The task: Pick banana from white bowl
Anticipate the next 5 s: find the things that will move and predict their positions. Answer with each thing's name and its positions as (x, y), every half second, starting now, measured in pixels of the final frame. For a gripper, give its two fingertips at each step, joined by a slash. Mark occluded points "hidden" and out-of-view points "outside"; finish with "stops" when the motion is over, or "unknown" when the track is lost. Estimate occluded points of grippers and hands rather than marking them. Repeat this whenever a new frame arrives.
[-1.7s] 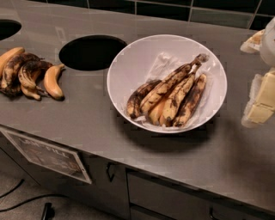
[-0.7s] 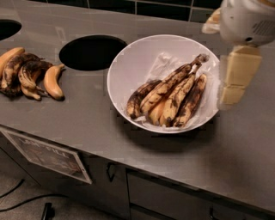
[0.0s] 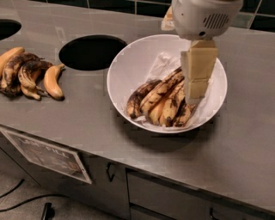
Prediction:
robot gripper with padded yellow fingers: (165, 28)/(191, 102) (156, 37)/(182, 102) (152, 44)/(175, 101) (150, 50)/(171, 100) (149, 57)/(166, 100) (147, 49)/(168, 101) (142, 54)/(161, 101) (140, 62)/(155, 102) (148, 67)/(160, 105) (149, 68)/(160, 106) (146, 67)/(159, 104)

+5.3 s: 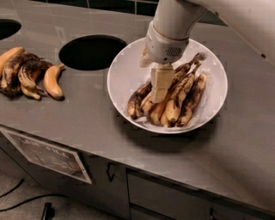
robot gripper with padded yellow fingers: (143, 65)/(156, 101) (144, 67)/(156, 101) (144, 69)/(155, 101) (146, 71)/(156, 100) (147, 73)/(159, 101) (146, 74)/(158, 100) (144, 76)/(156, 100) (144, 77)/(157, 100) (145, 78)/(157, 102) (146, 80)/(158, 103) (147, 82)/(158, 105)

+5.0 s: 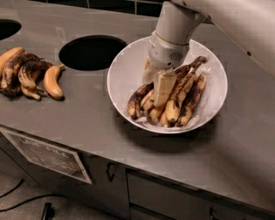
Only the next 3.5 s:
long brown-spotted banana: (169, 84) (168, 84) (166, 83) (166, 84) (166, 81) (167, 79) (167, 77) (167, 76)
robot gripper with padded yellow fingers: (147, 82)/(158, 105) (147, 84)/(158, 104) (147, 86)/(157, 102) (147, 85)/(156, 101) (145, 82)/(153, 96) (144, 77)/(151, 91) (144, 74)/(151, 89) (143, 71)/(150, 86)

